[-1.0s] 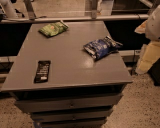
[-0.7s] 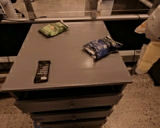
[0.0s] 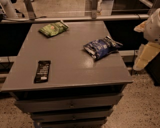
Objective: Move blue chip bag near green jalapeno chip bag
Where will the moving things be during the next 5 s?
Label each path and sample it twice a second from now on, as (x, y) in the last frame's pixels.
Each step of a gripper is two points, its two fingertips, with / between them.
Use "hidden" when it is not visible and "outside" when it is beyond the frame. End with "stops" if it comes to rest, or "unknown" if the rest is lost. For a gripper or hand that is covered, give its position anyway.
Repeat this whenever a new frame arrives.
blue chip bag: (102, 48) (102, 48) (102, 48) (102, 48) (102, 48) (99, 46) (98, 44) (98, 40) (99, 36) (96, 34) (89, 29)
robot gripper: (135, 69)/(134, 30) (129, 62)/(132, 28) (121, 59)/(128, 32) (113, 57)/(122, 35) (106, 55)/(114, 39) (105, 52)/(107, 46) (105, 48)/(107, 44) (106, 42)/(108, 39) (107, 38)/(108, 34) (104, 36)/(105, 32) (96, 30)/(98, 27)

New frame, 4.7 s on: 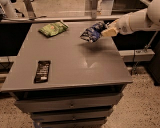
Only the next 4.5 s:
blue chip bag: (94, 32) (87, 27) (81, 25) (78, 24) (75, 25) (73, 25) (72, 25) (71, 25) (71, 27) (72, 27)
green jalapeno chip bag: (54, 29) (54, 29) (54, 29) (53, 29) (52, 29) (51, 28) (50, 28) stops
robot gripper: (102, 34)/(103, 30) (93, 28)/(95, 25) (87, 25)/(88, 22) (82, 25)/(84, 22) (79, 26)/(80, 23) (78, 26)/(79, 23) (76, 26)/(78, 23) (75, 26)/(78, 22) (75, 30)/(84, 17) (78, 33)/(91, 15)

